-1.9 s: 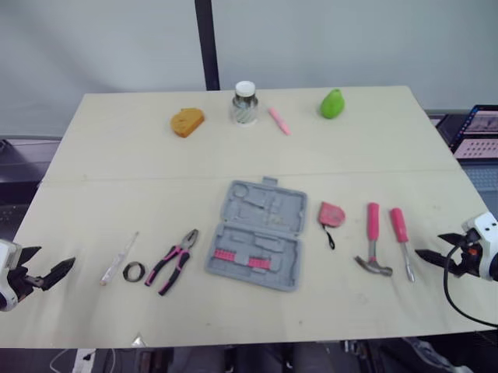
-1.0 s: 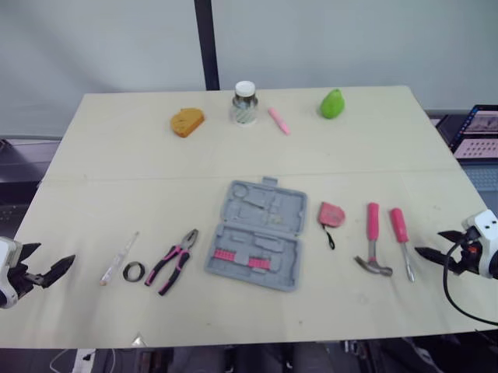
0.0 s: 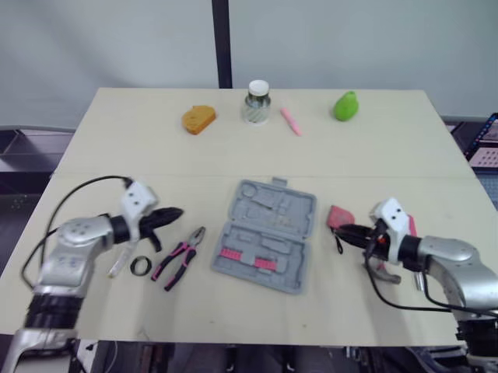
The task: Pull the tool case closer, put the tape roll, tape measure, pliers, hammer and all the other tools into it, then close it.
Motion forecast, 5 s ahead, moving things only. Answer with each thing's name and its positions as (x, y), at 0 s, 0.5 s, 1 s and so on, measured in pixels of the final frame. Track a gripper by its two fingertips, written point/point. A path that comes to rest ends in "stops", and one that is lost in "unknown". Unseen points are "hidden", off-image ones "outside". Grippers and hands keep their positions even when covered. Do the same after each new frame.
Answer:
grey plastic tool case: (265, 237) (263, 235) (265, 235) (264, 243) (261, 256) (258, 273) (255, 291) (254, 298) stops
left gripper: (179, 209)/(184, 211) (208, 211)/(212, 213) (219, 216)/(222, 218) (222, 227)/(225, 229) (220, 241)/(224, 244) (217, 260)/(220, 263) (212, 275)/(216, 277) (209, 285)/(214, 288) (208, 288)/(213, 291) (208, 289)/(212, 291) (192, 288)/(197, 291)
right gripper: (339, 226)/(333, 231) (324, 236)/(319, 238) (316, 237)/(311, 239) (311, 243)/(306, 245) (307, 252)/(302, 254) (303, 263)/(298, 266) (301, 281)/(296, 284) (300, 288)/(295, 290) (298, 289)/(294, 291) (299, 290)/(294, 292) (311, 287)/(307, 290)

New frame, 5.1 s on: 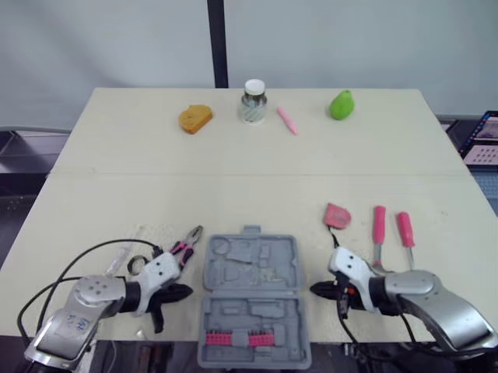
black tape roll: (138, 266) (139, 265) (136, 268) (133, 270) (133, 270) (133, 270) (132, 270) (130, 271) stops
left gripper: (188, 288)/(193, 291) (133, 259)/(146, 261) (27, 250)/(62, 254) (31, 254)/(64, 258) (65, 257)/(88, 264) (99, 261)/(112, 270) (127, 264)/(132, 275) (130, 269)/(134, 280) (132, 274)/(136, 283) stops
right gripper: (314, 286)/(310, 289) (365, 250)/(355, 254) (462, 233)/(437, 240) (457, 233)/(432, 241) (382, 227)/(367, 248) (307, 222)/(302, 255) (246, 217)/(249, 260) (240, 217)/(244, 260) stops

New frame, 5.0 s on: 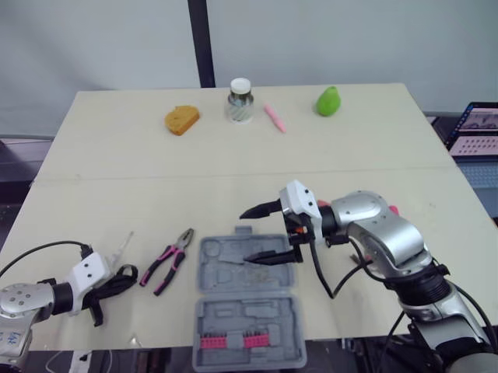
black tape roll: (128, 274) (154, 255) (180, 240) (202, 244) (216, 246) stops
left gripper: (133, 277)/(136, 281) (159, 258)/(163, 262) (185, 244)/(188, 248) (206, 247)/(210, 251) (220, 248)/(223, 253) (219, 249)/(222, 254) (219, 249)/(223, 254) (216, 235)/(221, 243) (212, 219)/(219, 232) (215, 227)/(220, 237) (219, 234)/(223, 242)
right gripper: (240, 217)/(244, 260) (264, 209)/(267, 250) (287, 202)/(288, 242) (303, 196)/(301, 235) (312, 192)/(306, 231) (310, 191)/(305, 231) (310, 191)/(305, 231) (310, 191)/(305, 230) (310, 190)/(305, 230) (311, 187)/(306, 227) (311, 184)/(307, 225)

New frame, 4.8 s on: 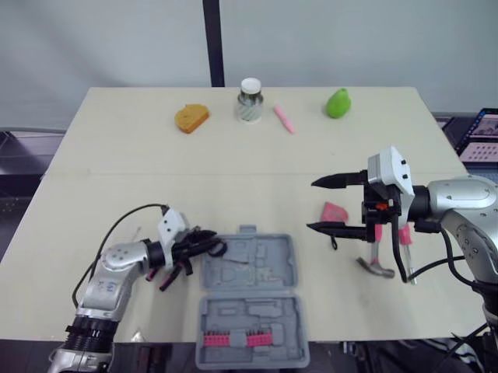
left gripper: (217, 232)/(221, 241) (223, 237)/(226, 245) (222, 240)/(226, 248) (173, 234)/(184, 245) (124, 227)/(143, 241) (70, 236)/(97, 251) (73, 239)/(105, 257) (171, 216)/(198, 244) (218, 216)/(237, 250) (253, 222)/(264, 261) (262, 222)/(272, 262)
right gripper: (311, 184)/(307, 225) (311, 184)/(307, 225) (311, 184)/(307, 225) (350, 195)/(339, 226) (388, 206)/(371, 227) (434, 221)/(410, 234) (440, 231)/(413, 239) (380, 226)/(353, 235) (352, 227)/(331, 236) (333, 230)/(319, 237) (328, 229)/(316, 236)

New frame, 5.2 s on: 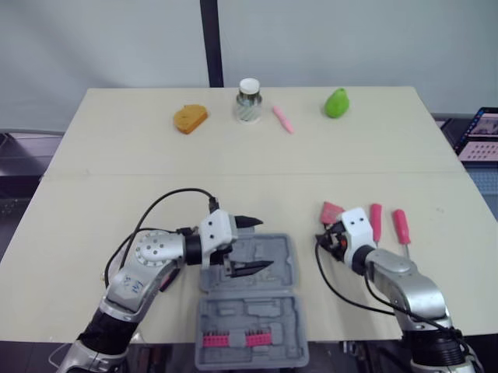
pink tape measure: (333, 215) (329, 218) (324, 246) (325, 281) (325, 288) (325, 289) (326, 289) (326, 289) (325, 288) (325, 287) (318, 267)
left gripper: (263, 222)/(274, 262) (262, 223)/(272, 262) (254, 246)/(258, 288) (251, 260)/(251, 301) (251, 260)/(251, 302) (244, 268)/(244, 314) (240, 277)/(240, 326) (243, 275)/(244, 325) (243, 274)/(244, 324) (241, 275)/(242, 324) (233, 272)/(239, 318)
right gripper: (327, 228)/(315, 235) (327, 230)/(324, 232) (328, 267)/(324, 269) (330, 305)/(327, 307) (327, 312)/(324, 314) (343, 288)/(340, 319) (332, 271)/(344, 310) (321, 269)/(331, 308) (319, 266)/(327, 302) (317, 269)/(324, 305) (310, 250)/(317, 284)

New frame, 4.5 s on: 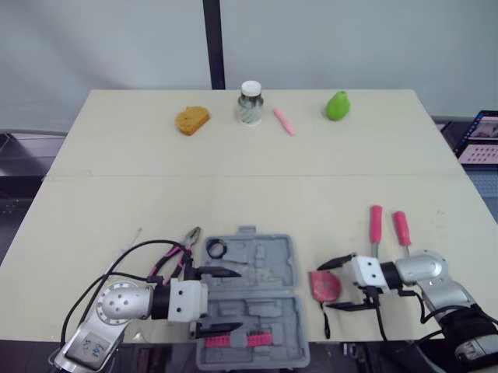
pink tape measure: (325, 287) (318, 267) (311, 247) (297, 245) (284, 248) (277, 249) (272, 249) stops
left gripper: (241, 275)/(242, 324) (233, 272)/(239, 318) (224, 270)/(236, 312) (219, 266)/(233, 306) (218, 259)/(234, 299) (218, 257)/(233, 295) stops
right gripper: (317, 269)/(324, 305) (310, 250)/(317, 284) (303, 232)/(310, 262) (292, 231)/(296, 259) (281, 235)/(284, 261) (275, 236)/(278, 262) (271, 236)/(273, 263) (267, 232)/(271, 266) (260, 225)/(268, 262) (260, 229)/(263, 257) (262, 236)/(263, 251)

